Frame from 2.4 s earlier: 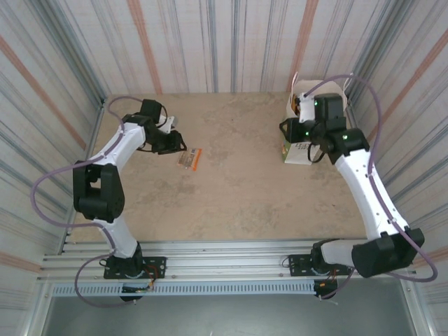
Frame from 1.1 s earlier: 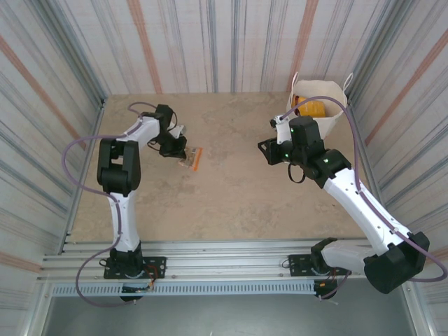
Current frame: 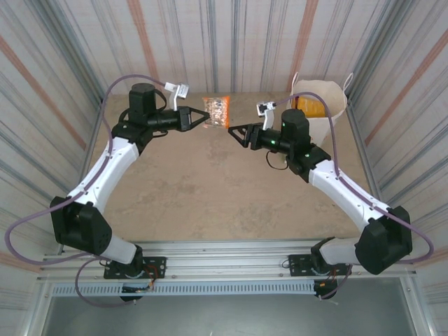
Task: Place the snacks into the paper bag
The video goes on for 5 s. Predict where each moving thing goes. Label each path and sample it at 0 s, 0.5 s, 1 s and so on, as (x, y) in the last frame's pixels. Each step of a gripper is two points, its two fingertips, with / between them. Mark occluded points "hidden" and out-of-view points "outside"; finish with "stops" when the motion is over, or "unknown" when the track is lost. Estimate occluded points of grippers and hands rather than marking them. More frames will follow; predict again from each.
clear snack packet with orange edge: (216, 112) (225, 115) (232, 114) (310, 78) (323, 85) (313, 113) (318, 116) stops
robot's left gripper: (208, 116)/(208, 116) (216, 119)/(216, 119) (214, 118)/(218, 120) (212, 121)/(218, 122) (213, 119)/(219, 120) (214, 111)/(220, 112) (243, 96)/(249, 99) (278, 93)/(284, 94) (290, 93)/(295, 93) (295, 89)/(295, 89) (295, 89)/(295, 89)
robot's right gripper: (229, 130)/(238, 129) (229, 123)/(233, 122) (238, 120)/(239, 120) (313, 87)/(314, 87) (324, 91)/(325, 92) (330, 81)/(337, 86) (356, 86)/(363, 92) (353, 88)/(359, 94) (351, 86)/(358, 93) (350, 78)/(354, 85) (343, 70)/(346, 77)

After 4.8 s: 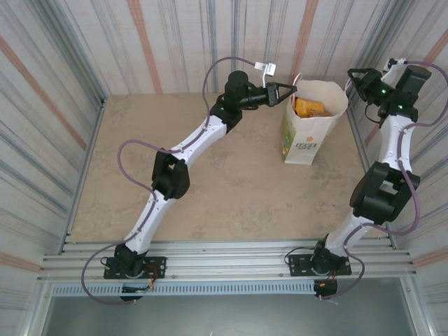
clear snack packet with orange edge: (318, 116) (318, 116) (316, 115) (290, 117) (260, 128) (230, 141) stops
white paper bag with handles: (312, 120) (312, 120) (310, 120) (285, 123) (253, 133) (221, 144) stops
robot's left gripper: (295, 89)/(295, 89) (294, 89)/(294, 89) (287, 90)/(287, 90) (258, 87)/(258, 87) (205, 93)/(205, 93) (181, 115)/(181, 115) (171, 114)/(185, 117) (126, 135)/(153, 132) (131, 165)/(156, 163) (132, 165)/(155, 163) (132, 159)/(156, 157)
robot's right gripper: (349, 71)/(352, 79) (343, 73)/(343, 73) (345, 73)/(345, 73) (315, 70)/(315, 70) (265, 76)/(265, 76) (239, 94)/(239, 94) (249, 95)/(261, 98) (291, 121)/(313, 127) (291, 156)/(314, 158) (290, 154)/(312, 155) (285, 157)/(307, 156)

